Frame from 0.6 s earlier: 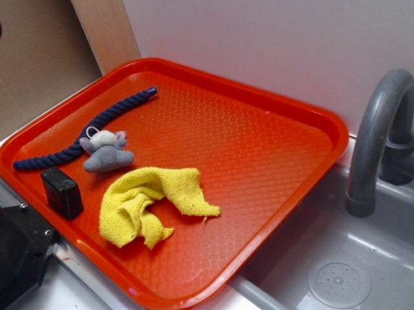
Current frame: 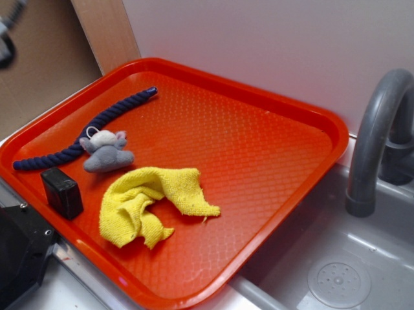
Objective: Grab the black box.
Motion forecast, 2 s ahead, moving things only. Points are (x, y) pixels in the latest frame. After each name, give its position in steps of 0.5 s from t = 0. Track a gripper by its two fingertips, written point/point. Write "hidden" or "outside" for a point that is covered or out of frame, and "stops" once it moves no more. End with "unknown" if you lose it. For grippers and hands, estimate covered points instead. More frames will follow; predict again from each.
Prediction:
robot's right gripper: outside/(8, 58) (47, 103)/(97, 102) (55, 143)/(109, 134) (33, 159)/(91, 149) (27, 186)/(84, 176)

